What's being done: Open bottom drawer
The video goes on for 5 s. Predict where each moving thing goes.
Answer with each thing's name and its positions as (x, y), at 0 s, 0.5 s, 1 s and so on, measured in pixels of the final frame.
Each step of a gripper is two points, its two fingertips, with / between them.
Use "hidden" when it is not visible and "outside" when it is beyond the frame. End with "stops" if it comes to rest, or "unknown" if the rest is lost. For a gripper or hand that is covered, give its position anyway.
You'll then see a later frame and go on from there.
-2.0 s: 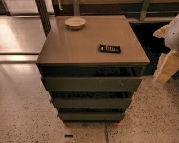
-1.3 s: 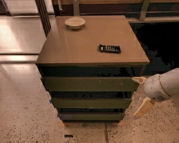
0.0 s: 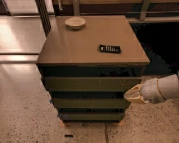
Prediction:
robot gripper: (124, 95)/(124, 97) (119, 103)/(120, 105) (114, 111)/(115, 113) (111, 115)/(111, 118) (111, 114)/(111, 116) (110, 115)/(110, 117) (110, 117)/(110, 119) (110, 120)/(109, 121) (109, 119)/(109, 120) (110, 115)/(110, 117) (111, 112)/(110, 113)

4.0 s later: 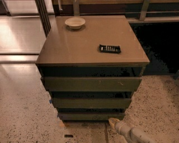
dark grey-green drawer: (91, 113) (91, 113) (91, 113) (91, 113) (91, 113) (91, 113) (91, 113) (91, 114) (91, 114) (91, 116) (91, 119)
robot gripper: (109, 119)/(109, 120) (110, 115)/(110, 117) (111, 112)/(110, 113) (111, 112)/(110, 113) (110, 112)/(110, 113) (111, 111)/(110, 112) (111, 109)/(110, 111) (111, 109)/(110, 111) (111, 110)/(110, 112) (111, 112)/(111, 114) (111, 117)/(111, 119)

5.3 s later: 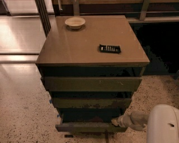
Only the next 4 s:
dark grey-green drawer: (91, 121) (91, 123) (91, 124) (91, 125) (91, 128) stops
robot gripper: (112, 120)/(112, 122) (111, 122)/(111, 124) (111, 124)/(111, 126) (111, 128)/(112, 130) (112, 132)/(112, 134) (111, 127)/(111, 128) (111, 121)/(110, 123) (111, 121)/(110, 123) (114, 119)/(108, 125)

